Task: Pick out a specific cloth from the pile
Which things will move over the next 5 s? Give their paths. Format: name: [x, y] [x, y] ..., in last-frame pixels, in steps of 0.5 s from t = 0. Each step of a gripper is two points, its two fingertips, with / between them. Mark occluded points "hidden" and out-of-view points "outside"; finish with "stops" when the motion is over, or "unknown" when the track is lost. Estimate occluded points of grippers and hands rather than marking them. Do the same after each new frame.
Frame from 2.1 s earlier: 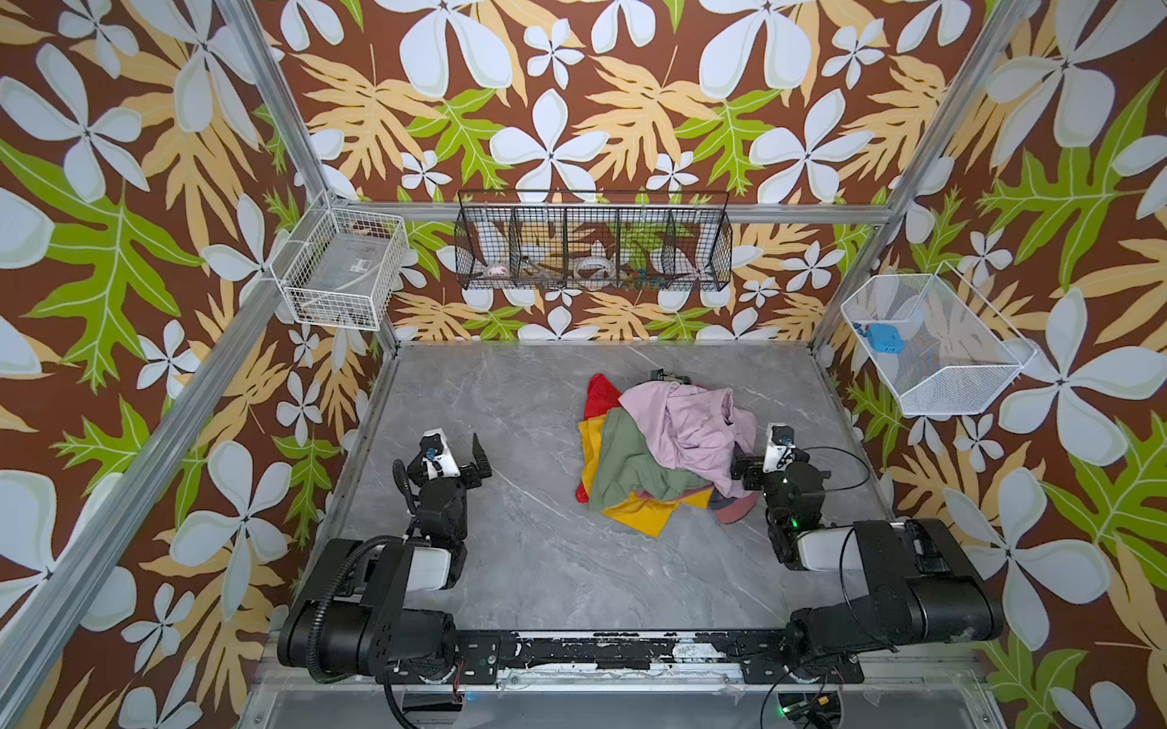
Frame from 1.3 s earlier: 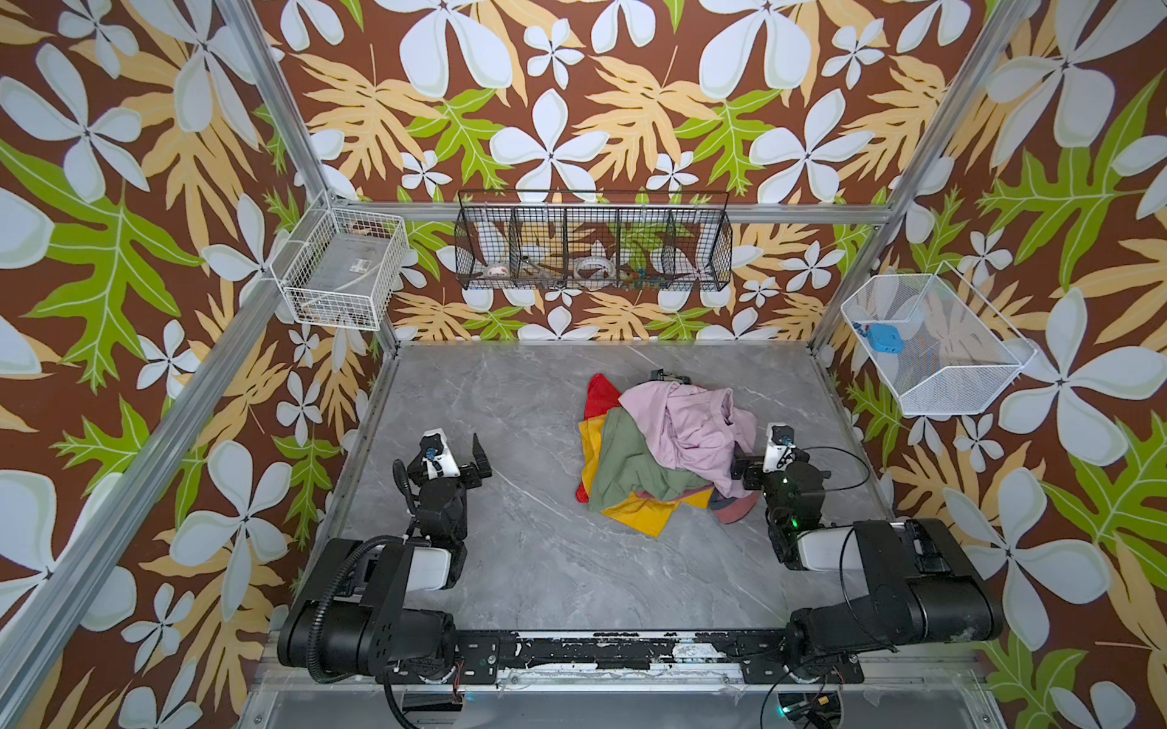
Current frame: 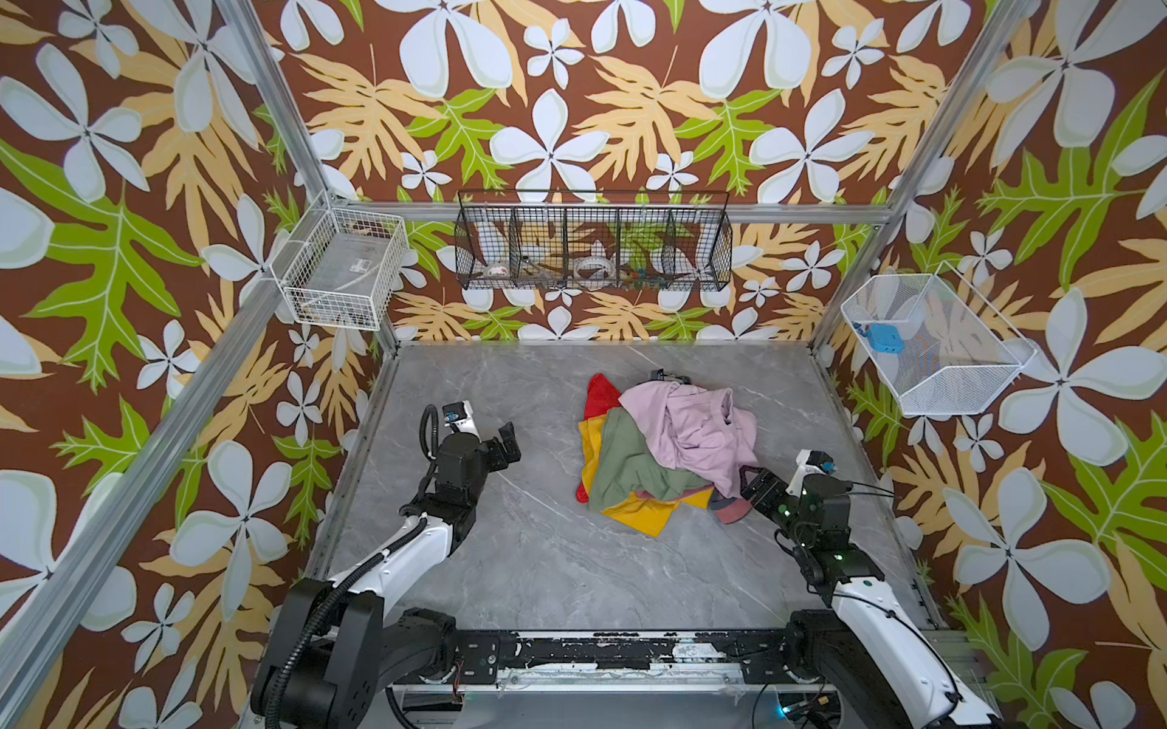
dusty red printed shirt: [711, 481] [711, 481] [711, 481] [712, 480] [714, 474] [719, 465] [724, 458] [734, 444] [747, 423] [760, 403] [762, 386]
robot's left gripper: [468, 436]/[511, 425] [473, 437]/[515, 426] [473, 435]/[516, 425] [473, 437]/[515, 427] [473, 437]/[516, 427] [498, 435]/[538, 429] [574, 427]/[613, 433] [608, 427]/[648, 437] [621, 428]/[661, 439] stops
robot's right gripper: [742, 469]/[767, 488] [729, 504]/[751, 523] [722, 503]/[746, 521] [722, 500]/[732, 507] [735, 480]/[737, 481] [745, 461]/[747, 462] [753, 446]/[754, 447] [755, 422]/[756, 422] [770, 382]/[771, 383] [792, 336]/[793, 337] [794, 300]/[795, 300]

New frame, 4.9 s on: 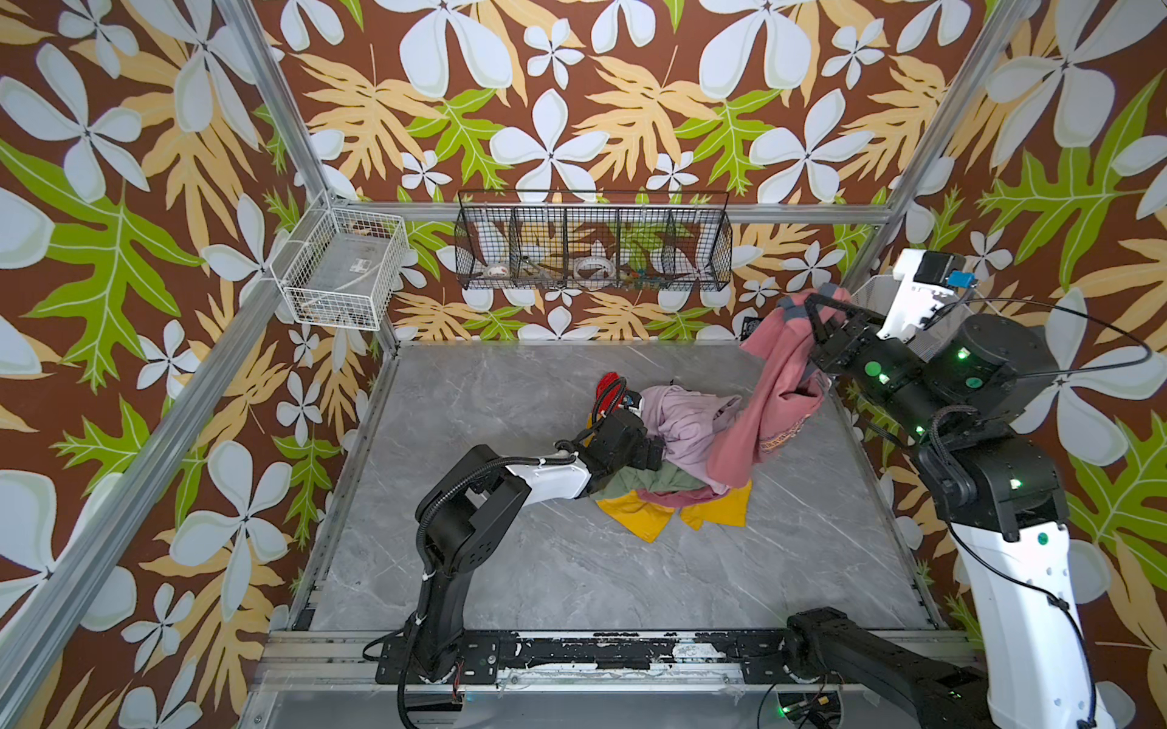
dusty red printed shirt: [777, 383] [702, 397] [664, 410] [666, 414] [645, 417] [578, 395] [476, 366] [477, 403] [473, 426] [475, 436] [478, 449]
lilac cloth: [689, 430] [700, 441] stops
robot's left gripper: [621, 431]/[662, 442] [591, 423]/[636, 432] [592, 419]/[635, 438] [652, 403]/[667, 414] [617, 382]/[621, 384] [523, 344]/[528, 345] [457, 319]/[462, 319] [469, 368]/[474, 368] [447, 396]/[451, 395] [453, 408]/[456, 406] [451, 432]/[453, 430]
robot's right gripper: [806, 299]/[807, 299] [689, 302]/[691, 302] [651, 323]/[653, 323] [665, 333]/[666, 333] [677, 341]/[706, 342] [660, 370]/[704, 371] [661, 387]/[704, 389] [666, 395]/[708, 397] [664, 400]/[700, 401] [660, 403]/[694, 405] [660, 408]/[693, 410]

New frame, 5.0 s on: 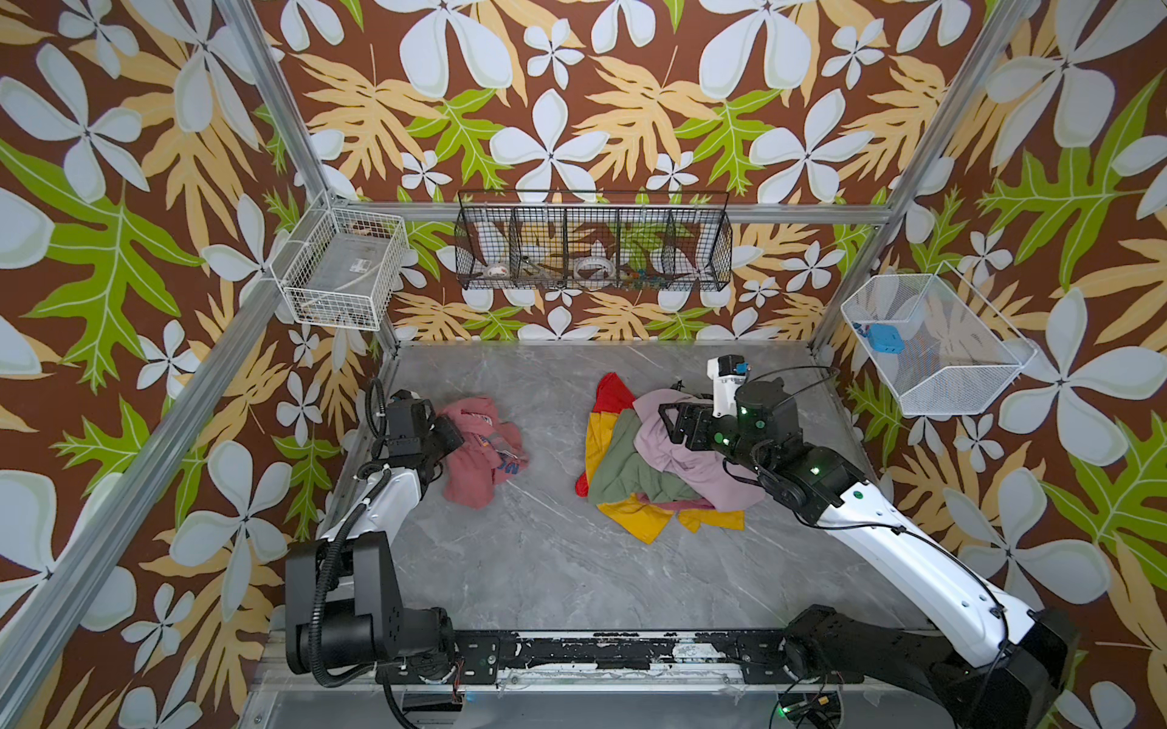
dusty red printed shirt: [478, 448] [478, 456] [480, 456] [480, 456] [480, 455] [481, 454] [483, 446] [485, 428] [485, 414] stops
robot's left gripper: [450, 431]/[453, 429] [447, 458]/[457, 450] [426, 467]/[453, 446] [426, 467]/[462, 438] [457, 476]/[490, 448] [467, 471]/[496, 445] [482, 460]/[492, 450] [488, 438]/[492, 432] [489, 421]/[492, 415] [486, 426]/[499, 405] [475, 435]/[500, 403]
robot's right gripper: [660, 408]/[693, 410] [661, 411]/[695, 413] [661, 411]/[698, 412] [662, 414]/[700, 414] [662, 413]/[702, 414] [668, 409]/[708, 410] [673, 410]/[717, 407] [646, 400]/[686, 384] [631, 395]/[667, 377] [633, 402]/[671, 386] [662, 421]/[703, 404]

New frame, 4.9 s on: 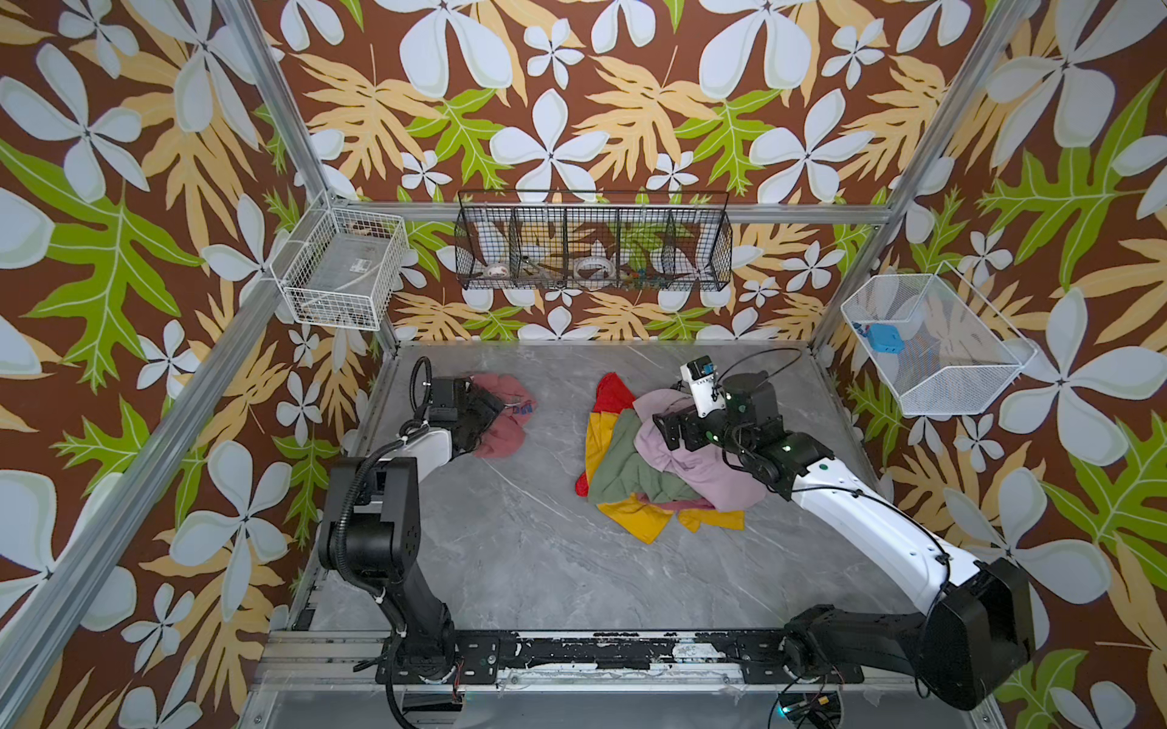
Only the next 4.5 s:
robot's left gripper: [479, 430]/[500, 400] [462, 446]/[490, 415] [451, 453]/[485, 426] [439, 454]/[477, 429] [427, 458]/[469, 435] [420, 461]/[466, 445] [429, 447]/[475, 438] [431, 446]/[478, 438] stops
robot's right gripper: [654, 418]/[694, 401] [702, 434]/[749, 424] [739, 448]/[789, 448] [751, 452]/[800, 458] [743, 446]/[791, 449] stops

